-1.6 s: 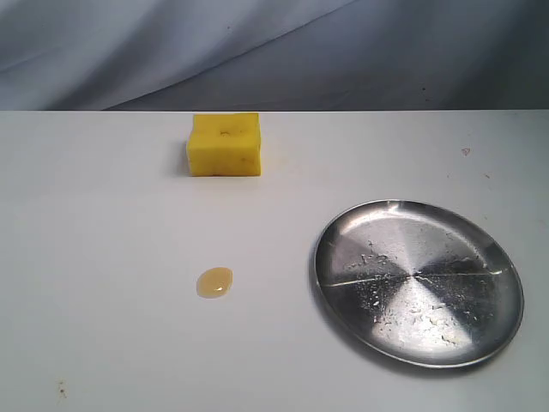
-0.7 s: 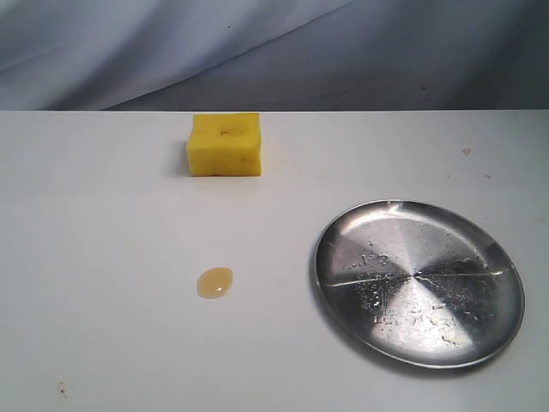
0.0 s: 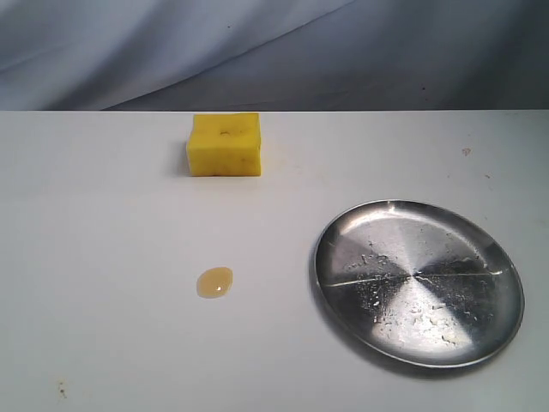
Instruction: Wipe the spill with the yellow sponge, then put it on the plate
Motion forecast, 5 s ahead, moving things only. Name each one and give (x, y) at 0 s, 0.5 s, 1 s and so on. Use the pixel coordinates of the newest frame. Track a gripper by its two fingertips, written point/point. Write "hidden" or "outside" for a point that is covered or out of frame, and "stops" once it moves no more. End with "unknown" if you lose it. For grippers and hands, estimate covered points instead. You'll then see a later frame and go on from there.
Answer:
yellow sponge: (224, 145) (224, 145) (224, 145) (223, 145) (214, 143) (208, 148) (185, 162) (192, 221) (240, 287) (227, 287) (214, 288)
robot's right gripper: outside (269, 114)/(276, 113) (224, 140)/(264, 141) (215, 126)/(254, 138) (212, 124)/(246, 143) (226, 142)/(228, 143) (189, 132)/(191, 132) (216, 204)/(218, 204) (256, 276)/(258, 275) (214, 266)/(216, 266) (237, 229)/(238, 229)

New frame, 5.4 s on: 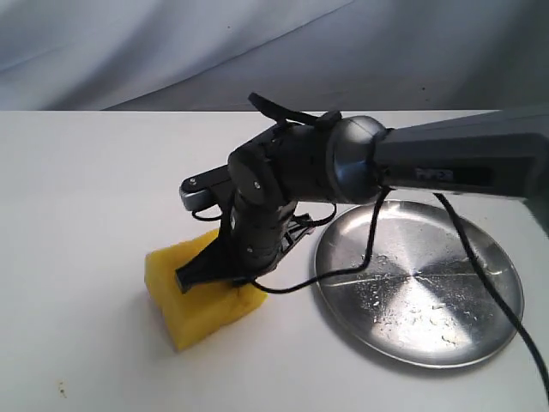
yellow sponge: (204, 288) (209, 275) (213, 262) (216, 263) (218, 273) (206, 273) (190, 271) (187, 305) (274, 260) (396, 149) (425, 203)
robot's right gripper: (232, 275)/(234, 274) (226, 277)/(228, 276) (285, 206)/(286, 206) (179, 303)/(180, 301) (217, 271)/(218, 270) (308, 174)/(310, 174) (245, 206)/(247, 206) (197, 270)/(199, 269) (230, 292)/(232, 290) (421, 113)/(423, 112) (475, 190)/(478, 190)

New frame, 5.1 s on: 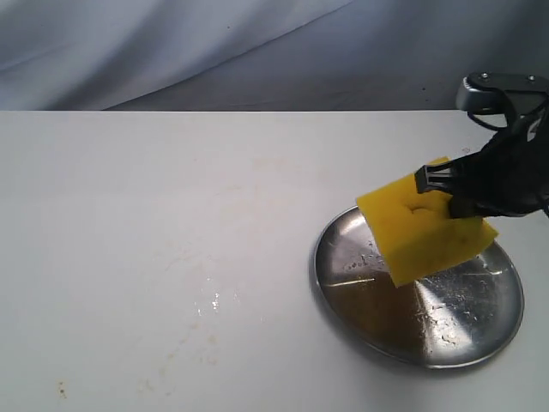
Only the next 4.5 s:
yellow sponge: (426, 222) (437, 261) (447, 264) stops
robot's right gripper: (451, 203)/(453, 203) (415, 224)/(474, 224) (509, 186)/(511, 186) outside outside outside stops

